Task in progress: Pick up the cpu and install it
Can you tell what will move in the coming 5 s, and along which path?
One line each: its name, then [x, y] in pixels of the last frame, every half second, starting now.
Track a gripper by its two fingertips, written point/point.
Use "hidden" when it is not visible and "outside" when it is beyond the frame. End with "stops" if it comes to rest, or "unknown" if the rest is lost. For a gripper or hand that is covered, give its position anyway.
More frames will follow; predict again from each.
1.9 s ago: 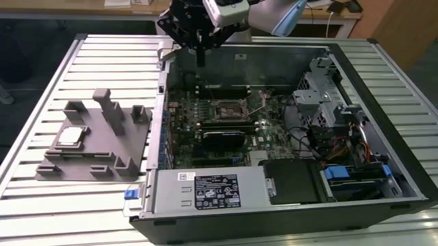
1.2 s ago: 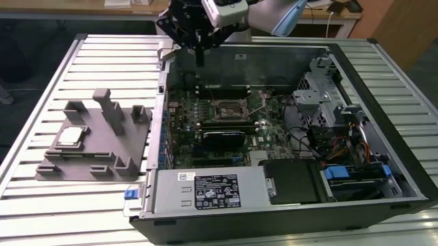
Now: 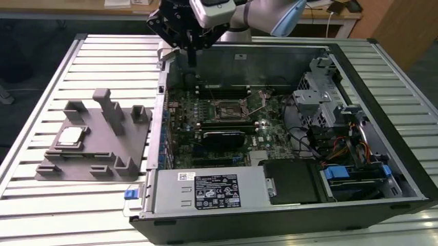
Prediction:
gripper: [194, 69]/[194, 69] [189, 69]/[189, 69] [185, 70]/[184, 70] [180, 70]/[180, 70] [176, 70]/[176, 70] [173, 70]/[173, 70] [170, 70]/[170, 70] [166, 71]/[166, 70] [163, 71]/[163, 71] [161, 71]/[161, 71] [159, 71]/[158, 71]

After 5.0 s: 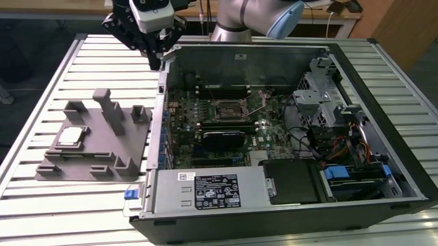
gripper: [159, 71]/[158, 71] [157, 72]/[157, 72] [155, 72]/[155, 72] [154, 72]/[153, 72] [152, 73]/[151, 73] [149, 73]/[148, 73] [145, 74]/[144, 74] [141, 76]/[141, 76] [137, 78]/[136, 78] [131, 79]/[131, 79] [125, 80]/[125, 80]

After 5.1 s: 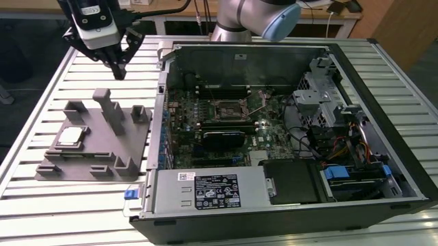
gripper: [124, 81]/[124, 81] [119, 82]/[118, 82] [114, 83]/[114, 82] [108, 83]/[108, 83] [103, 85]/[102, 85] [97, 86]/[97, 86] [92, 87]/[91, 87] [86, 89]/[86, 89] [82, 91]/[82, 91] [79, 93]/[79, 93] [77, 96]/[76, 96]

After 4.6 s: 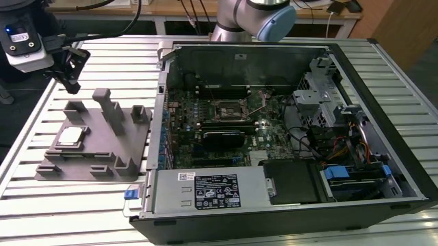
gripper: [79, 94]/[78, 94] [76, 97]/[76, 97] [73, 99]/[73, 99] [72, 100]/[72, 100] [72, 100]/[72, 100] [72, 100]/[72, 100] [72, 101]/[72, 101] [71, 103]/[71, 103] [69, 104]/[69, 104] [68, 106]/[68, 106] [67, 109]/[67, 109]

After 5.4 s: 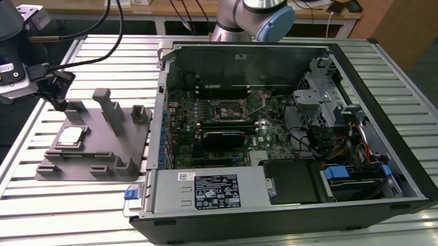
gripper: [66, 111]/[66, 111] [66, 113]/[65, 113] [66, 116]/[65, 116] [66, 119]/[66, 119] [67, 121]/[67, 121] [68, 123]/[68, 123] [69, 125]/[69, 125] [69, 127]/[69, 127] [70, 129]/[69, 129] [71, 131]/[71, 131] [72, 133]/[72, 133]

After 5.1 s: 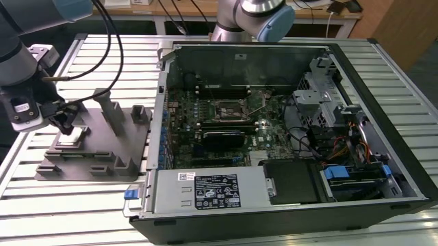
gripper: [72, 133]/[72, 133] [73, 134]/[73, 134] [74, 135]/[73, 135] [74, 136]/[74, 136] [74, 136]/[74, 136] [77, 136]/[71, 136] [80, 136]/[67, 135] [83, 136]/[63, 135] [85, 136]/[61, 134] stops

